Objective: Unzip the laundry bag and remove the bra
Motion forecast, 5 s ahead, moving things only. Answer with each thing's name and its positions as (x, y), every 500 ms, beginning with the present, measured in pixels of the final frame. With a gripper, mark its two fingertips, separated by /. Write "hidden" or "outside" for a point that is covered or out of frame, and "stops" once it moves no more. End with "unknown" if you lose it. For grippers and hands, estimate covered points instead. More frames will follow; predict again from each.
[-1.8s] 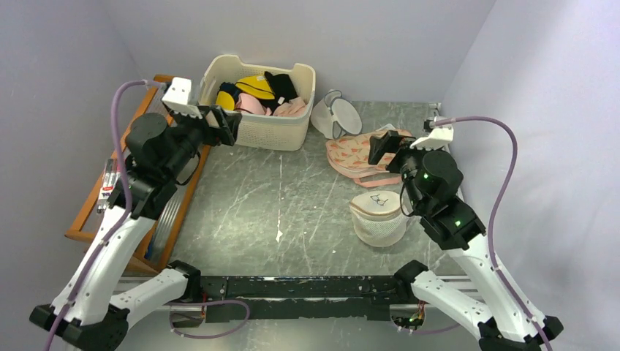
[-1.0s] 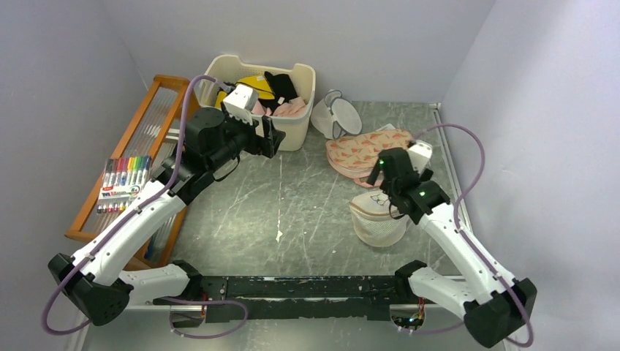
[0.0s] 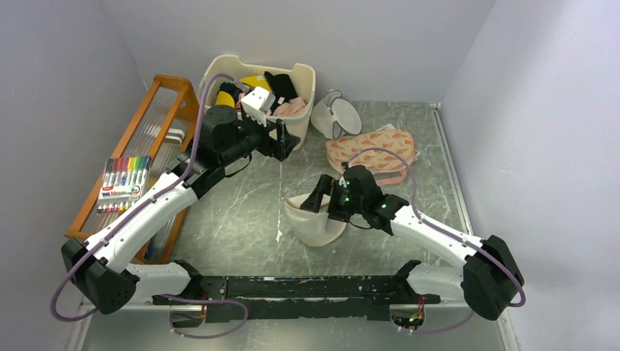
white mesh laundry bag: (316, 219) (320, 219) (320, 219) (319, 219) (317, 218) (314, 213) (320, 206) (329, 200) (318, 204) stops
robot's left gripper: (278, 126)/(300, 139) (287, 135)/(308, 146) (322, 174)/(339, 191) (331, 193)/(343, 206) (328, 193)/(328, 193) (313, 187)/(313, 187) (318, 184)/(318, 184) (315, 170)/(325, 189) (315, 150)/(331, 164) (321, 179)/(332, 184) (325, 177)/(325, 177)
robot's right gripper: (302, 206)/(323, 214) (322, 191)/(347, 193) (376, 168)/(405, 179) (387, 172)/(415, 184) (365, 178)/(394, 185) (342, 175)/(366, 175) (326, 194)/(334, 192) (330, 185)/(331, 185) (321, 191)/(321, 191) (322, 192)/(323, 191) (318, 200)/(327, 194)

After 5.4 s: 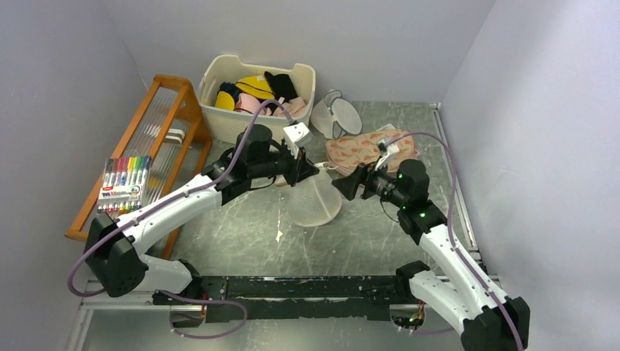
white mesh laundry bag: (312, 197) (311, 200) (313, 201) (313, 202) (313, 203) (313, 204) (314, 204) (315, 204) (318, 203) (320, 203) (331, 197)
robot's left gripper: (318, 170)/(318, 170) (317, 174)/(318, 175) (319, 177)/(320, 177) (320, 177)/(320, 178) (321, 179)/(321, 179) (321, 179)/(321, 180) (321, 179)/(322, 180) (322, 180)/(322, 180) (322, 181)/(322, 182) (321, 173)/(326, 185) (322, 170)/(329, 182)
robot's right gripper: (333, 181)/(349, 174) (333, 176)/(342, 171) (332, 169)/(334, 167) (329, 171)/(331, 169) (330, 176)/(332, 173) (331, 178)/(333, 176) (332, 177)/(333, 176) (331, 176)/(332, 175) (334, 176)/(335, 175) (342, 170)/(342, 170) (337, 173)/(338, 173)

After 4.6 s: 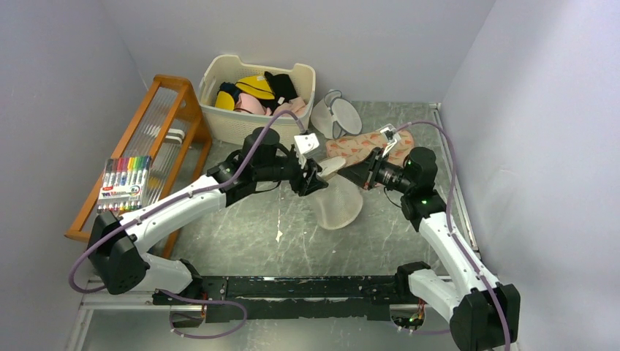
white mesh laundry bag: (335, 195) (330, 198) (325, 201) (320, 203) (314, 208) (309, 212) (309, 213) (310, 212) (311, 213) (313, 209) (315, 207)
robot's left gripper: (322, 171)/(328, 185) (322, 169)/(327, 180) (326, 178)/(326, 178) (323, 178)/(323, 178) (319, 171)/(326, 183) (318, 164)/(327, 181) (320, 175)/(334, 194) (320, 184)/(325, 189) (316, 179)/(316, 179) (311, 170)/(316, 175) (313, 172)/(320, 181)
robot's right gripper: (339, 170)/(340, 170) (337, 174)/(337, 174) (337, 174)/(337, 174) (345, 175)/(346, 175) (339, 180)/(339, 180) (327, 183)/(327, 182) (331, 178)/(331, 178) stops

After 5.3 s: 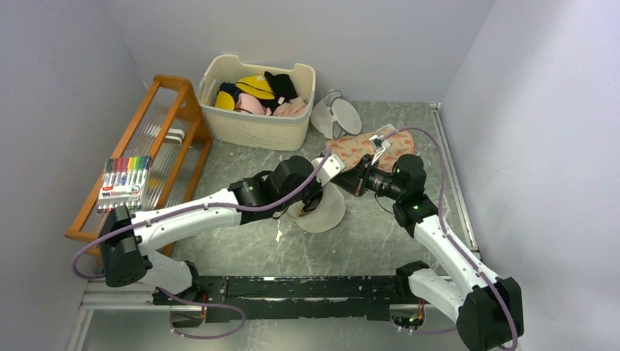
grey bra with black straps: (314, 206) (325, 213) stops
robot's left gripper: (316, 177)/(316, 177) (311, 171)/(311, 172) (315, 174)/(321, 182) (318, 179)/(318, 179) (309, 177)/(309, 177) (309, 182)/(309, 182) (308, 169)/(308, 169) (302, 153)/(302, 153) (311, 153)/(311, 153) (289, 170)/(289, 170) (283, 182)/(284, 182)
robot's right gripper: (331, 177)/(331, 177) (337, 176)/(338, 176) (333, 182)/(333, 182) (334, 181)/(335, 181) (326, 180)/(326, 180) (319, 185)/(319, 184) (325, 177)/(335, 174) (329, 195)/(354, 191) (343, 198)/(359, 195) (344, 191)/(359, 189) (335, 200)/(359, 197)

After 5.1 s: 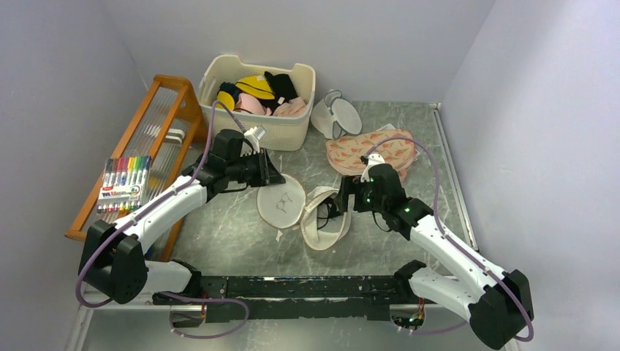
grey bra with black straps: (328, 214) (328, 214) (329, 214) (330, 214) (331, 214) (331, 214) (325, 212) (327, 187) (320, 155) (288, 102) (283, 92)
robot's left gripper: (281, 181)/(284, 180) (259, 176)/(281, 175) (302, 208)/(321, 216) (327, 213)/(334, 216) (332, 209)/(342, 214) (336, 207)/(336, 207) (329, 190)/(329, 190) (340, 155)/(340, 155) (333, 120)/(333, 120) (290, 58)/(290, 58) (293, 57)/(293, 57)

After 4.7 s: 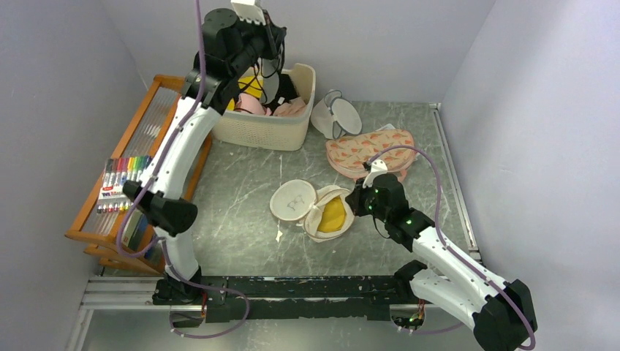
grey bra with black straps: (271, 76) (291, 104) stops
robot's left gripper: (287, 32)/(287, 32) (293, 82)/(293, 82) (286, 88)/(286, 88) (258, 101)/(282, 105) (290, 182)/(302, 186) (331, 219)/(333, 220) (335, 221)/(337, 221) (336, 219)/(345, 224) (341, 220)/(342, 221) (336, 212)/(336, 212) (332, 206)/(332, 206)

